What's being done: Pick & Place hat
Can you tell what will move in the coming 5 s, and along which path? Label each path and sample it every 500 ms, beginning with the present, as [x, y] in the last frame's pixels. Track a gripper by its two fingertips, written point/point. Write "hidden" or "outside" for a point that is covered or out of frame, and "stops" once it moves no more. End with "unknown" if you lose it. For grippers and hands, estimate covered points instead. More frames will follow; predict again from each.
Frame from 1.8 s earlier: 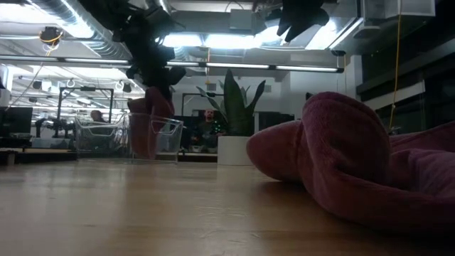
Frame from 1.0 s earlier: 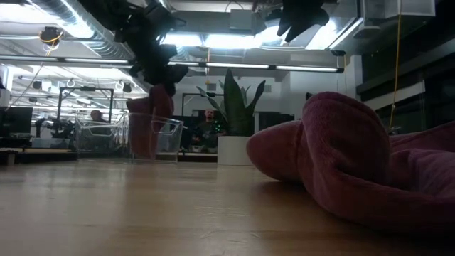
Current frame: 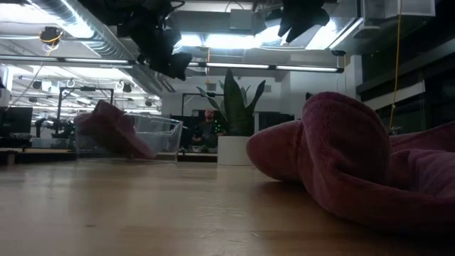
robot's left gripper: [175, 76]/[184, 78] [159, 57]/[162, 63] [112, 74]/[107, 76] [86, 90]/[80, 91] [87, 98]/[83, 103] [95, 105]/[94, 111] [88, 106]/[88, 115] [92, 107]/[92, 108] [107, 84]/[107, 84] [76, 106]/[81, 108] [72, 114]/[76, 119]
robot's right gripper: [280, 37]/[287, 43] [283, 39]/[290, 44] [283, 38]/[288, 43] [281, 37]/[285, 42] [280, 36]/[284, 41] [280, 36]/[283, 41] [280, 36]/[284, 41] [279, 35]/[283, 40] [279, 33]/[283, 39] [279, 30]/[281, 35] [279, 29]/[281, 35]

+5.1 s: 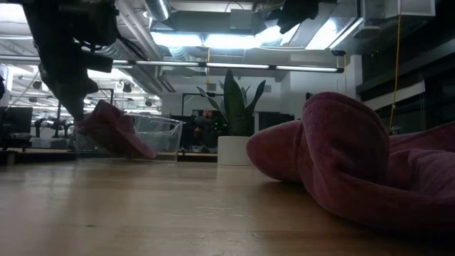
robot's left gripper: [76, 115]/[80, 120] [87, 118]/[91, 123] [101, 108]/[102, 108] [121, 84]/[121, 84] [131, 83]/[131, 83] [108, 87]/[109, 88] [103, 77]/[102, 81] [95, 84]/[93, 89] [99, 89]/[100, 95] [97, 92]/[98, 98] [92, 111]/[94, 116]

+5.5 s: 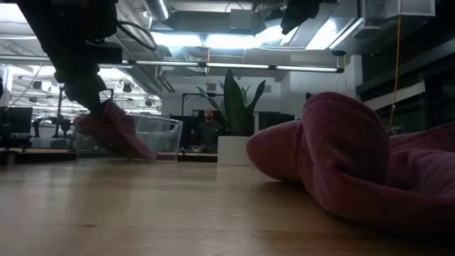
pink fabric hat: [114, 130] [114, 130] [117, 130] [126, 124] [135, 122] [134, 121] [130, 123] [125, 127] [121, 130] stops
robot's left gripper: [98, 109]/[101, 114] [99, 108]/[103, 113] [105, 119]/[106, 121] [128, 98]/[128, 98] [150, 96]/[150, 96] [157, 90]/[157, 90] [160, 79]/[160, 79] [152, 78]/[152, 78] [128, 85]/[128, 85] [101, 90]/[96, 92] [104, 96]/[100, 100]

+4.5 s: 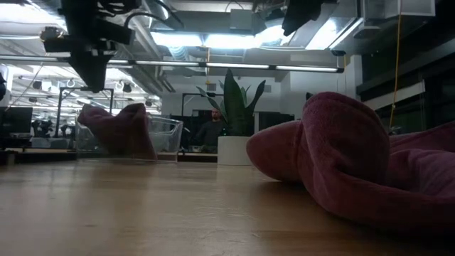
robot's left gripper: [101, 90]/[97, 92] [104, 95]/[100, 100] [106, 110]/[103, 115] [108, 113]/[107, 120] [102, 117]/[101, 124] [101, 123]/[100, 130] [110, 118]/[110, 118] [129, 86]/[129, 86] [126, 88]/[126, 88] [102, 82]/[101, 83] [87, 99]/[86, 105]
robot's right gripper: [284, 31]/[285, 36] [284, 31]/[285, 36] [283, 31]/[284, 36] [289, 35]/[290, 40] [290, 35]/[292, 42] [290, 35]/[292, 42] [290, 35]/[293, 42] [289, 33]/[293, 41] [289, 33]/[293, 41] [302, 33]/[304, 41] [298, 31]/[298, 38]

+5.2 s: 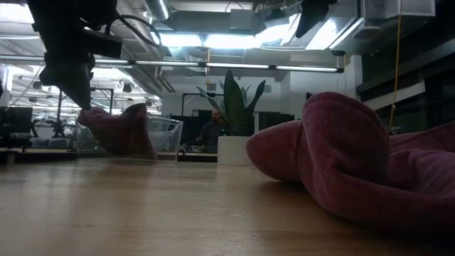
pink fabric hat: [121, 129] [121, 129] [121, 129] [121, 129] [121, 128] [120, 127] [120, 125] [129, 121] [138, 120] [142, 122] [151, 121]
robot's left gripper: [89, 102]/[88, 108] [88, 110]/[86, 117] [100, 115]/[98, 122] [111, 113]/[109, 120] [110, 119]/[109, 124] [116, 107]/[116, 107] [123, 90]/[123, 91] [145, 93]/[145, 94] [161, 88]/[161, 88] [169, 91]/[169, 91] [178, 91]/[178, 91]
robot's right gripper: [299, 32]/[297, 38] [307, 32]/[303, 38] [310, 25]/[307, 31] [310, 25]/[307, 31] [310, 26]/[307, 31] [308, 25]/[306, 30] [303, 22]/[303, 29] [302, 22]/[304, 29] [304, 23]/[308, 31] stops

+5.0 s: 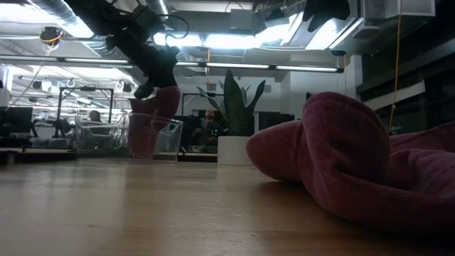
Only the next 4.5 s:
robot's left gripper: [178, 91]/[178, 91] [173, 107]/[173, 107] [178, 100]/[177, 104] [177, 95]/[173, 104] [173, 86]/[171, 96] [169, 94]/[165, 103] [168, 82]/[165, 92] [166, 63]/[164, 73] [188, 27]/[187, 36] [190, 3]/[189, 11]
robot's right gripper: [304, 22]/[309, 32] [304, 23]/[309, 33] [304, 23]/[310, 33] [308, 24]/[313, 34] [309, 25]/[314, 34] [310, 25]/[315, 35] [311, 25]/[315, 35] [311, 25]/[315, 35] [314, 15]/[316, 26] [349, 15]/[345, 27]

